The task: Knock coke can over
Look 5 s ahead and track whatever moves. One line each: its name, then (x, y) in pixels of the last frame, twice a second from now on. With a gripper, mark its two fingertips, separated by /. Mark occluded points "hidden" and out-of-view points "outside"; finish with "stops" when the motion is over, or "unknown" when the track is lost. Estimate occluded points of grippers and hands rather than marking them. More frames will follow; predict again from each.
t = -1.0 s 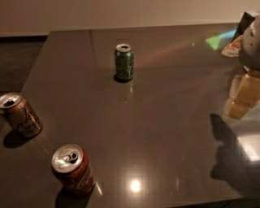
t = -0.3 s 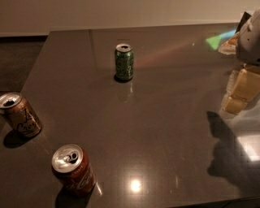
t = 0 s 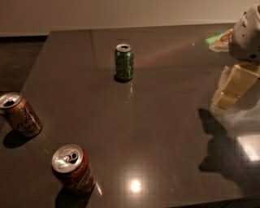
red coke can: (74, 170) (74, 170) (74, 170) (74, 170) (74, 170) (74, 170) (74, 170) (74, 170) (74, 170) (84, 157) (102, 136)
robot gripper: (217, 111)/(210, 48) (192, 120)/(181, 52) (169, 141)/(153, 66) (146, 163)/(129, 82) (121, 186)/(108, 101) (101, 203)/(90, 115) (89, 206)/(80, 120) (77, 206)/(69, 131) (64, 191)/(62, 150) (75, 176)/(72, 137) (94, 152)/(91, 116)

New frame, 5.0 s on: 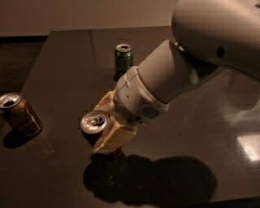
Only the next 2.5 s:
red coke can: (102, 136) (125, 118) (141, 109) (145, 109) (148, 110) (150, 110)
robot gripper: (94, 152)/(91, 116) (118, 131)/(114, 99) (136, 121)/(130, 90) (140, 122)/(133, 91) (144, 122)/(136, 92) (146, 123)/(138, 93)

